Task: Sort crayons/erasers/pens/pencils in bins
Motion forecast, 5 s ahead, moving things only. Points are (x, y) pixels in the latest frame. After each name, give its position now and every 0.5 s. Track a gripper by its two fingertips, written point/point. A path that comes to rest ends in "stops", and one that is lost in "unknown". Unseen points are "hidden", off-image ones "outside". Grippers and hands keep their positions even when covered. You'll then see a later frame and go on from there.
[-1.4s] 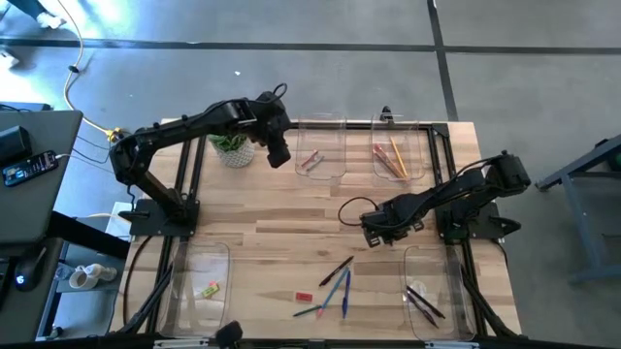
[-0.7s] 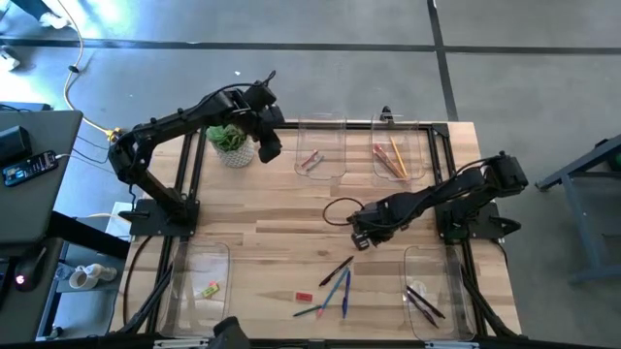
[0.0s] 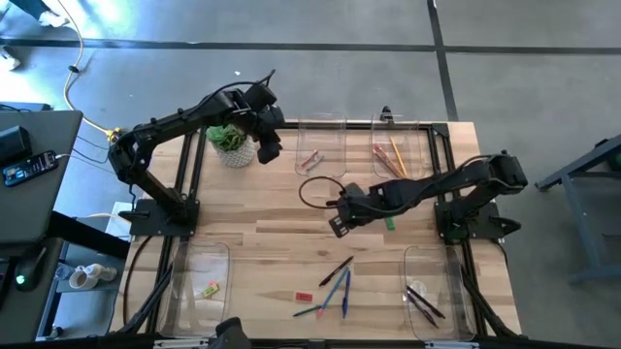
robot's left gripper: (279, 142)/(281, 149) (292, 155)/(289, 163) (312, 153)/(309, 160) (328, 150)/(325, 158) (331, 140)/(330, 148) (331, 143)/(331, 145) (331, 139)/(331, 140) (322, 134)/(323, 135) (316, 149)/(317, 150) (312, 158)/(312, 158) (311, 157)/(313, 160)
robot's right gripper: (342, 219)/(343, 219) (339, 195)/(340, 195) (337, 169)/(337, 169) (331, 159)/(331, 159) (331, 154)/(331, 154) (332, 152)/(332, 152) (332, 154)/(335, 150) (338, 152)/(343, 144) stops

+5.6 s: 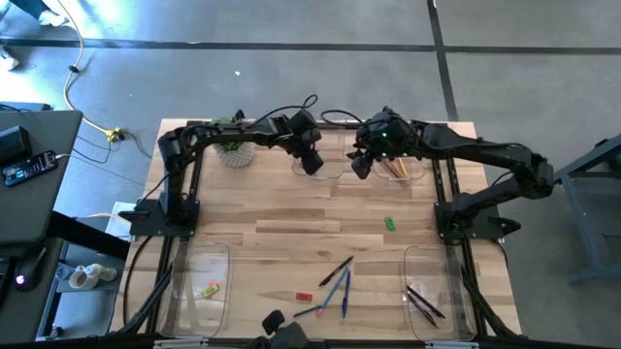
robot's left gripper: (314, 156)/(317, 160) (312, 146)/(315, 150) (307, 172)/(310, 176) (293, 213)/(295, 218) (274, 238)/(275, 244) (278, 254)/(278, 260) (285, 251)/(286, 261) (296, 258)/(296, 273) (299, 269)/(299, 282) (301, 282)/(301, 295) (301, 288)/(300, 301)
robot's right gripper: (347, 155)/(353, 146) (358, 156)/(364, 147) (363, 160)/(368, 150) (371, 165)/(377, 156) (370, 164)/(378, 157) (371, 160)/(380, 155) stops

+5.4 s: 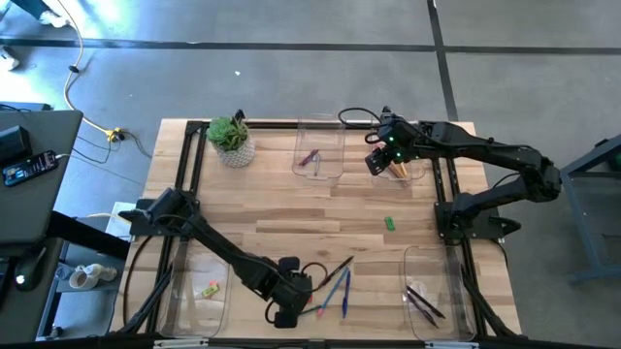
red eraser: (304, 297) hidden hidden hidden hidden hidden (309, 277) (287, 260) (251, 258) (224, 269) (210, 278)
robot's left gripper: (301, 291)/(300, 303) (301, 291)/(301, 304) (302, 289)/(302, 300) (302, 291)/(302, 295) (303, 292)/(303, 296) (307, 291)/(307, 295) (313, 277)/(313, 281) (287, 257)/(288, 262) (239, 255)/(240, 259) (203, 264)/(205, 268) (206, 279)/(208, 282)
robot's right gripper: (373, 156)/(382, 150) (373, 157)/(382, 151) (374, 159)/(383, 153) (377, 189)/(382, 182) (385, 232)/(387, 221) (381, 255)/(382, 244) (378, 258)/(379, 246) (378, 258)/(379, 246) (375, 254)/(377, 242) (369, 240)/(372, 229) (364, 228)/(368, 218)

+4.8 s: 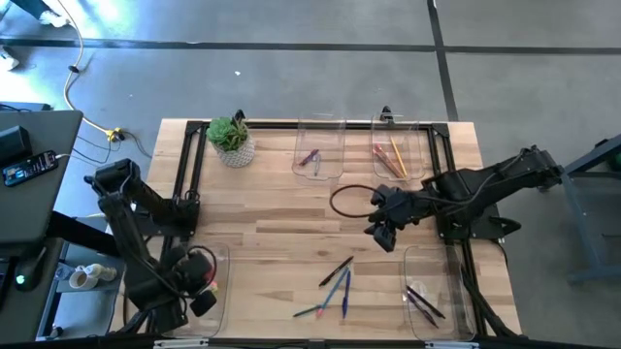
red eraser: (209, 276) (210, 280) (209, 284) stops
robot's left gripper: (205, 276)/(207, 279) (206, 283)/(208, 286) (203, 285)/(207, 291) (199, 282)/(204, 292) (212, 270)/(214, 280) (235, 229)/(238, 237) (240, 216)/(245, 224) stops
robot's right gripper: (365, 231)/(369, 221) (362, 223)/(367, 214) (355, 230)/(361, 220) (342, 241)/(345, 230) (335, 242)/(336, 229) (337, 252)/(336, 239) (342, 268)/(338, 256) (339, 271)/(335, 259) (338, 276)/(334, 264) (338, 271)/(337, 268) (338, 266)/(338, 265)

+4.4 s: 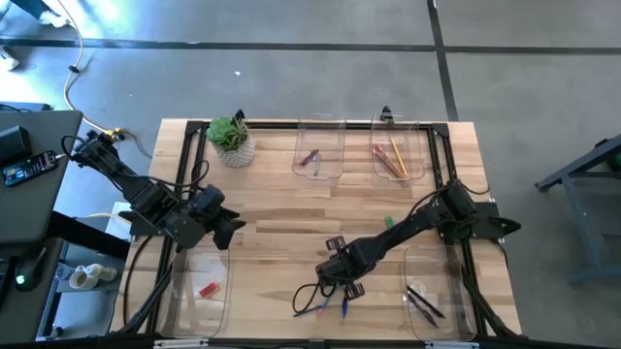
black pen: hidden hidden (339, 252) (354, 232) (386, 226) (404, 241) (422, 259) (431, 275) (428, 286) (425, 294) (424, 297)
robot's left gripper: (240, 216)/(245, 223) (240, 216)/(246, 223) (243, 216)/(247, 225) (248, 215)/(252, 225) (260, 215)/(261, 223) (268, 210)/(268, 216) (279, 203)/(280, 209) (297, 218)/(299, 225) (304, 237)/(305, 244) (302, 254)/(303, 260) (303, 290)/(303, 298)
robot's right gripper: (338, 272)/(336, 267) (339, 267)/(338, 266) (340, 253)/(340, 253) (357, 232)/(357, 232) (390, 227)/(390, 227) (408, 242)/(409, 242) (426, 263)/(427, 262) (439, 279)/(440, 279) (434, 290)/(434, 289) (428, 299)/(429, 299) (429, 301)/(430, 300)

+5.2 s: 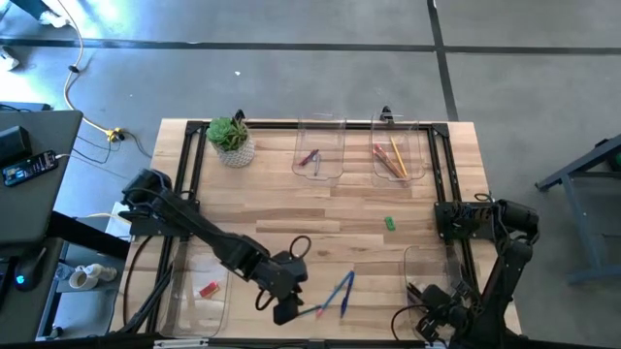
black pen: (424, 297) (428, 278) (428, 276) hidden hidden hidden hidden hidden hidden hidden hidden
robot's left gripper: (301, 294)/(303, 305) (299, 296)/(301, 307) (282, 286)/(283, 294) (272, 278)/(272, 283) (280, 276)/(281, 281) (291, 284)/(291, 289) (291, 296)/(291, 301) (298, 296)/(299, 308) (305, 304)/(307, 314) stops
robot's right gripper: (429, 301)/(430, 300) (427, 304)/(432, 298) (423, 297)/(429, 292) (415, 275)/(421, 270) (412, 271)/(419, 266) (412, 268)/(418, 263) stops

